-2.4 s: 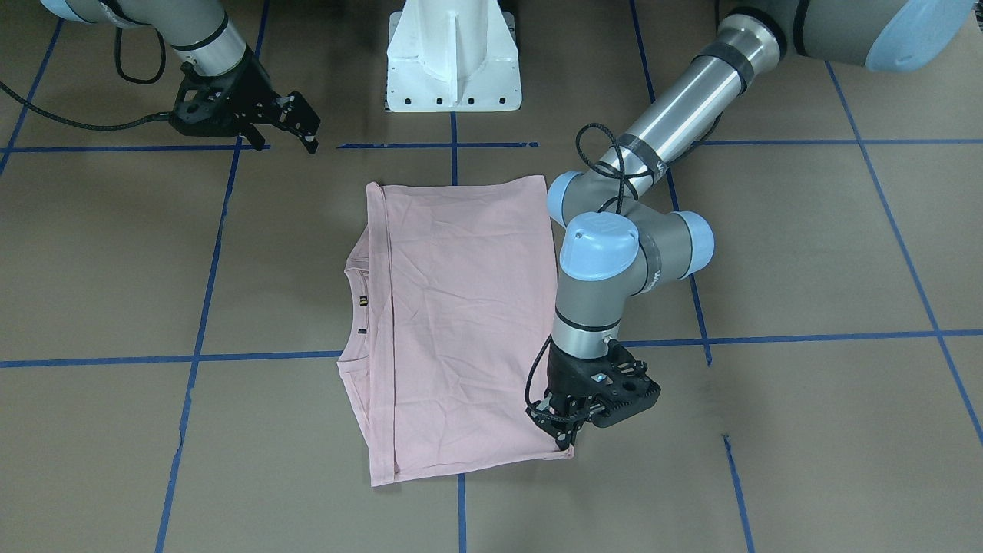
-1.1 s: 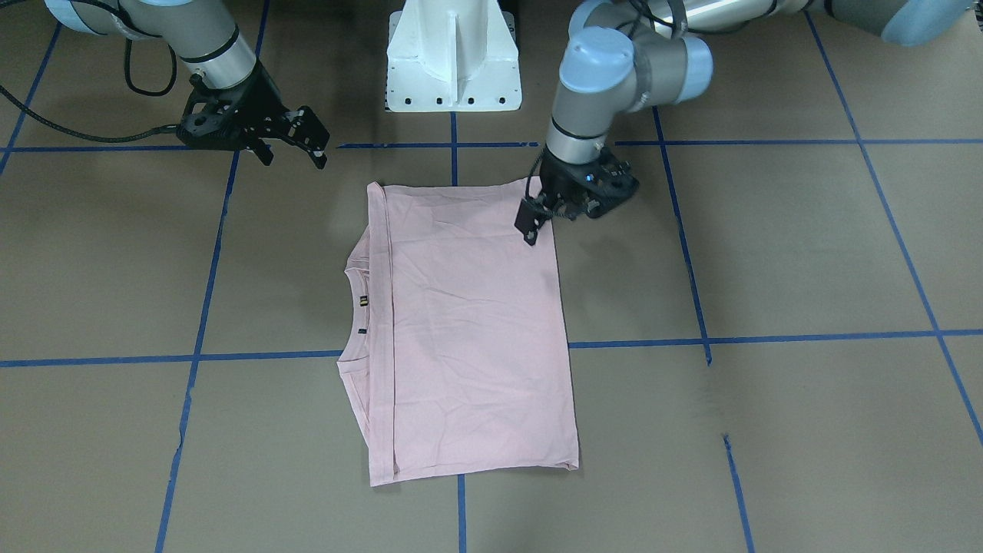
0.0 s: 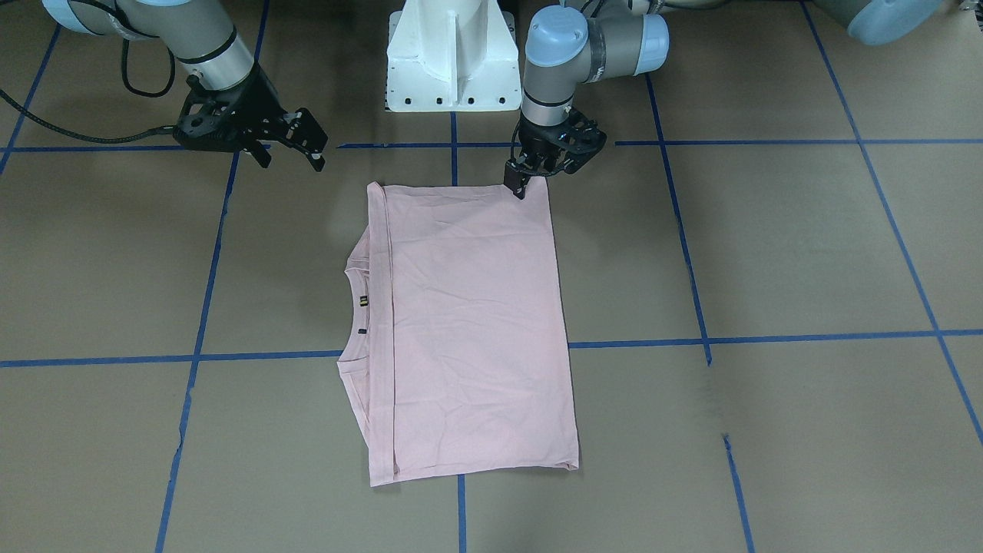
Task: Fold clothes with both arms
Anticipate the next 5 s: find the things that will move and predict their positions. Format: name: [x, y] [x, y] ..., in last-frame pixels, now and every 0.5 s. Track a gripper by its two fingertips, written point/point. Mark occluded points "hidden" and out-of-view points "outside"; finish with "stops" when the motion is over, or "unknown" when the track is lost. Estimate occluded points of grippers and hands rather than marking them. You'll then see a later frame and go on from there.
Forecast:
robot's left gripper: [547, 173]/[518, 197] [542, 181]/[524, 197] [532, 183]/[530, 184] stops
robot's right gripper: [322, 170]/[272, 168] [321, 171]/[271, 168] [321, 171]/[271, 168] [328, 178]/[278, 175] [380, 200]/[334, 187] [406, 201]/[362, 185] [412, 206]/[369, 190] [411, 206]/[369, 191] [406, 205]/[378, 195] [405, 207]/[380, 197] [396, 206]/[392, 205]

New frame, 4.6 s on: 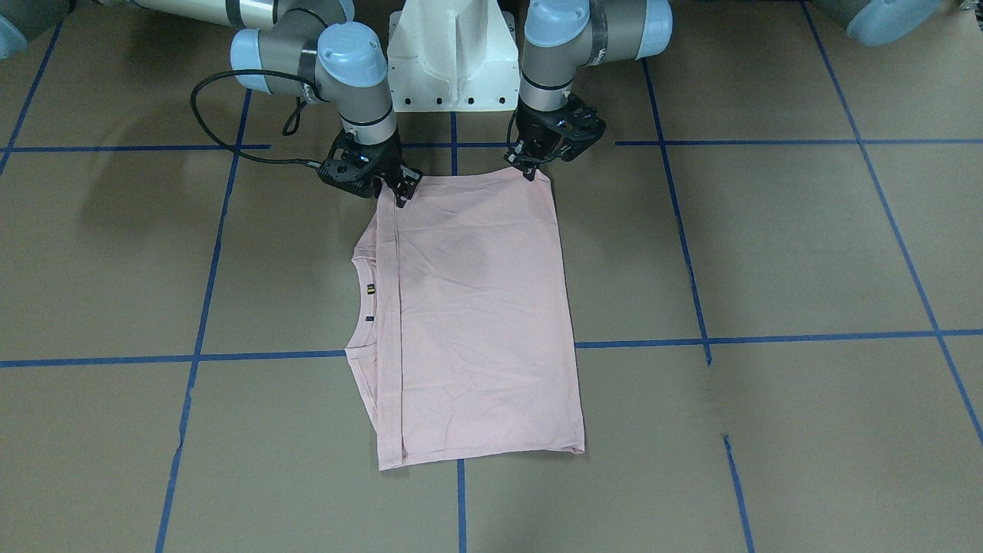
pink T-shirt: [468, 318] [467, 314] [466, 309] [466, 301] [467, 279] [465, 291] [465, 315] [464, 340] [462, 347] stops
robot's left gripper: [530, 179]/[529, 179] [530, 179]/[529, 180] [530, 179]/[529, 179] [526, 160]/[525, 161] [519, 136]/[518, 136] [534, 169]/[533, 170] [535, 220]/[534, 221] [553, 329]/[550, 331] [629, 409]/[600, 431] [655, 403]/[610, 432] [785, 377]/[727, 389]
robot's right gripper: [404, 207]/[383, 200] [395, 206]/[393, 205] [397, 203]/[395, 202] [388, 184]/[386, 183] [389, 171]/[387, 170] [380, 204]/[378, 204] [387, 261]/[385, 260] [397, 358]/[395, 357] [397, 444]/[372, 432] [365, 476]/[307, 451] [147, 468]/[73, 458]

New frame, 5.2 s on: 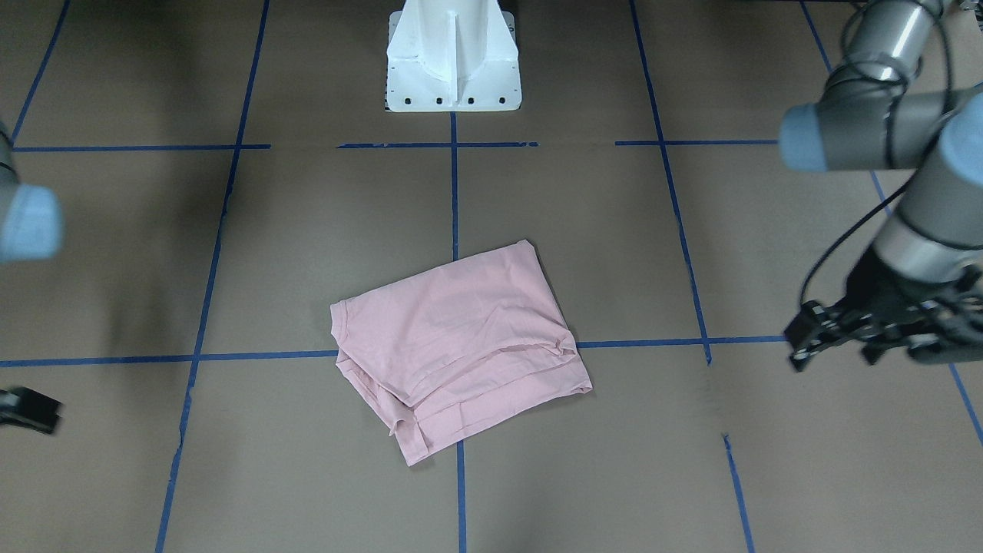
robot's left gripper: [863, 361]/[795, 367] outside/[976, 295] outside outside outside outside outside outside outside stops
robot's right gripper: [48, 434]/outside outside outside outside outside outside stops

